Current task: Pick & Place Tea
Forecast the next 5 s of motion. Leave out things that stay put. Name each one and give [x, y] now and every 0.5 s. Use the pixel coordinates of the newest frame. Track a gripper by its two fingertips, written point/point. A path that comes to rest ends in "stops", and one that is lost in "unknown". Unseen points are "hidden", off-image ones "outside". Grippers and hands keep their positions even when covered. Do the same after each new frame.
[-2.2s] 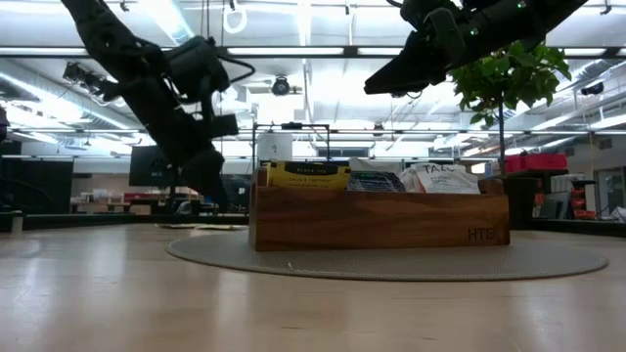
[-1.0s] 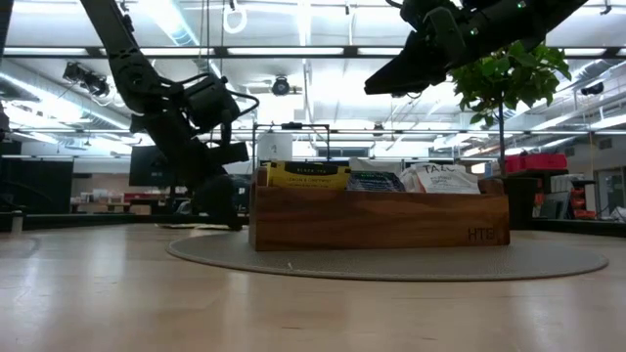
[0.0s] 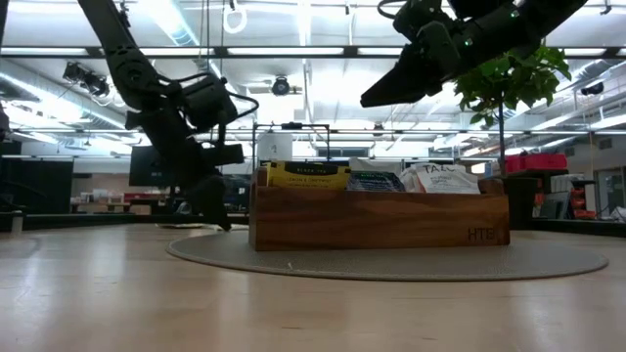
green and yellow tea packet: [229, 227] [229, 228] [229, 228] [230, 228] [232, 227] [233, 227] [240, 222] [247, 218] [255, 213] [258, 211] [261, 209]
dark blue tea packet: [378, 195] [378, 195] [378, 195] [378, 195] [378, 195] [378, 195] [378, 195] [378, 194] [379, 191] [383, 188] [387, 185]
robot's left gripper: [225, 232]/[225, 232] [228, 224]/[228, 224] [221, 222]/[220, 230] [220, 224]/[216, 232] [221, 240]/[220, 240] [228, 230]/[228, 230] [234, 215]/[234, 215] [238, 212]/[238, 212] [251, 197]/[251, 197] stops
robot's right gripper: [362, 99]/[361, 103] [362, 98]/[361, 102] [362, 99]/[361, 103] [360, 95]/[360, 99] [357, 88]/[357, 93] [358, 89]/[357, 94] [349, 105]/[348, 107] [332, 145]/[332, 141] [309, 162]/[308, 151] [288, 192]/[287, 180] [289, 199]/[288, 188]

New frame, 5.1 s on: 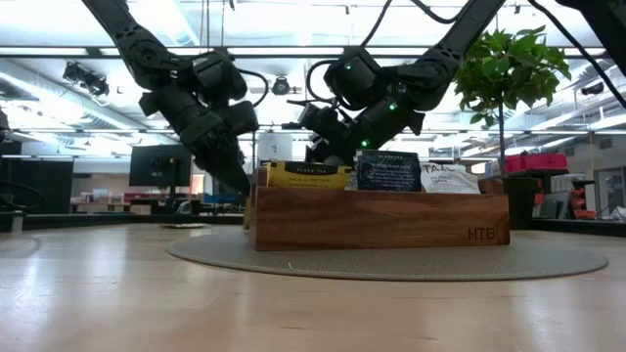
green and yellow tea packet: [261, 208] [264, 204] [267, 200] [270, 197] [271, 197] [272, 198] [272, 197] [269, 164] [278, 128] [283, 99] [294, 91]
robot's left gripper: [253, 195]/[253, 195] [255, 193]/[255, 193] [259, 190]/[259, 190] [266, 187]/[263, 186] [266, 189]/[260, 197] [272, 185]/[268, 190] [269, 186]/[269, 186] [260, 154]/[260, 154] [265, 119]/[265, 119] [270, 86]/[270, 86] [264, 87]/[264, 87]
robot's right gripper: [288, 200]/[287, 188] [286, 196]/[285, 189] [288, 202]/[288, 201] [298, 202]/[298, 202] [299, 194]/[299, 194] [294, 184]/[294, 184] [291, 182]/[291, 182] [314, 159]/[312, 161] [367, 105]/[364, 108] [394, 105]/[392, 108] [393, 97]/[390, 101]

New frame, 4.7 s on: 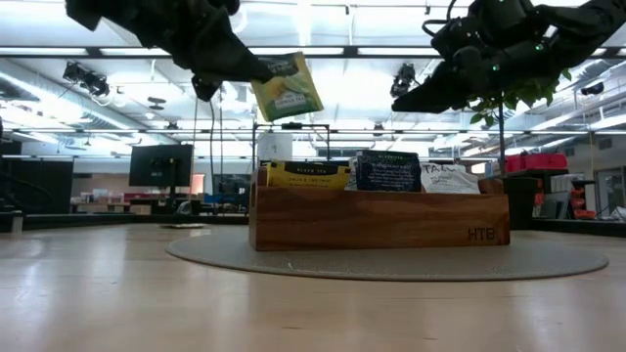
green and yellow tea packet: [286, 87] [300, 93] [305, 134] [302, 158] [299, 181] [298, 191] stops
robot's left gripper: [269, 77]/[269, 77] [281, 80]/[281, 80] [292, 117]/[292, 117] [283, 149]/[283, 149] [280, 172]/[280, 172] [283, 154]/[285, 152] [273, 87]/[274, 81] [225, 116]/[224, 122] [183, 184]/[178, 193] [178, 201]/[172, 209] [184, 204]/[178, 212]

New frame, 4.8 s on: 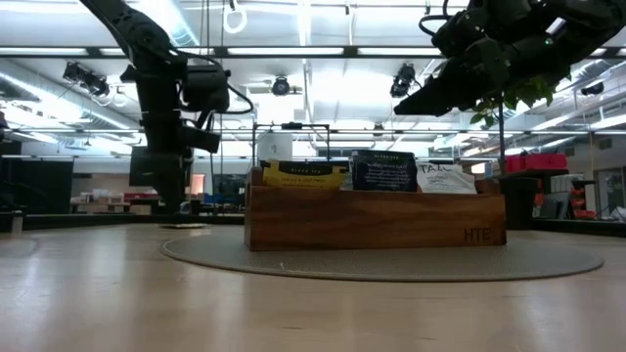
yellow tea packet: [180, 225] [180, 225] [180, 225] [180, 224] [185, 216] [211, 190] [247, 154] [264, 134] [266, 131] [270, 127] [282, 132]
robot's left gripper: [181, 201]/[175, 210] [180, 217]/[173, 225] [178, 224]/[173, 229] [173, 233]/[171, 234] [189, 213]/[189, 213] [211, 185]/[211, 185] [248, 139]/[248, 138] [263, 118]/[263, 117] [262, 115]/[262, 115] [266, 114]/[266, 114] [281, 105]/[280, 103]
robot's right gripper: [400, 105]/[394, 110] [400, 106]/[394, 111] [400, 106]/[394, 111] [399, 106]/[394, 111] [400, 106]/[394, 111] [400, 107]/[395, 112] [383, 128]/[377, 128] [334, 128]/[330, 120] [301, 136]/[296, 125] [294, 128]/[290, 119] [294, 127]/[294, 127]

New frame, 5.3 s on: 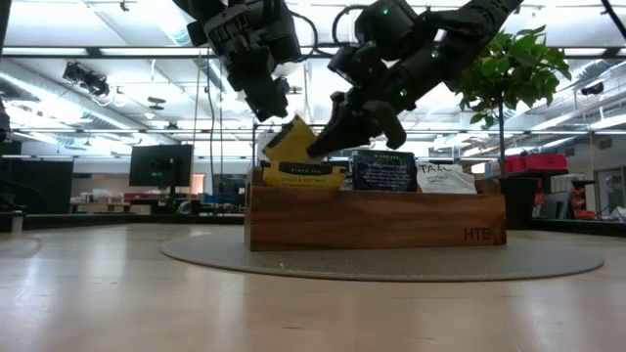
yellow tea packet: [292, 146] [303, 142] [312, 111] [314, 90] [313, 86] [313, 84] [314, 87] [312, 86] [306, 88] [295, 95] [290, 118]
robot's left gripper: [284, 114]/[280, 106] [294, 79]/[293, 76] [275, 52]/[274, 49] [265, 73]/[264, 70] [275, 87]/[272, 79] [284, 78]/[284, 66] [298, 76]/[299, 68] [299, 69]/[299, 69] [295, 75]/[295, 75] [284, 81]/[284, 81] [275, 98]/[275, 98]
robot's right gripper: [309, 150]/[309, 150] [314, 154]/[314, 154] [329, 110]/[329, 110] [326, 100]/[326, 100] [323, 87]/[323, 87] [323, 88]/[323, 88] [324, 94]/[324, 94] [323, 89]/[323, 90] [350, 100]/[347, 105] [388, 81]/[387, 87] [394, 86]/[393, 92]

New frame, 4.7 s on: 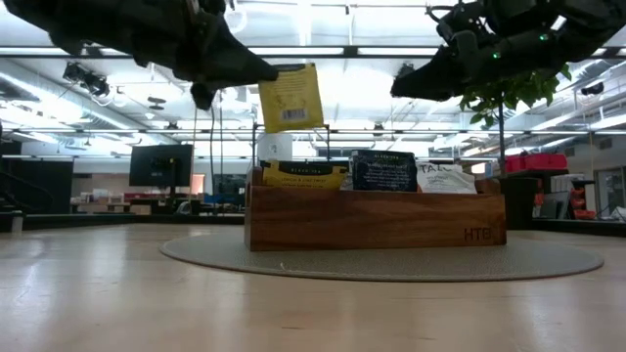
yellow tea packet: [291, 98] [290, 132] [290, 166] [290, 191] stops
robot's left gripper: [276, 75]/[276, 75] [291, 100]/[291, 100] [285, 135]/[285, 135] [278, 166]/[278, 166] [281, 161]/[284, 155] [296, 106]/[300, 90] [229, 89]/[224, 74] [199, 91]/[193, 76] [184, 89]/[177, 75] [166, 78]/[158, 63] [161, 85]/[152, 72]
robot's right gripper: [393, 86]/[393, 91] [394, 87]/[393, 93] [394, 91]/[394, 97] [395, 91]/[394, 97] [395, 92]/[395, 98] [394, 75]/[391, 84] [414, 71]/[407, 80] [439, 69]/[430, 76] [469, 82]/[458, 90] [489, 82]/[476, 89] [512, 74]/[496, 80]

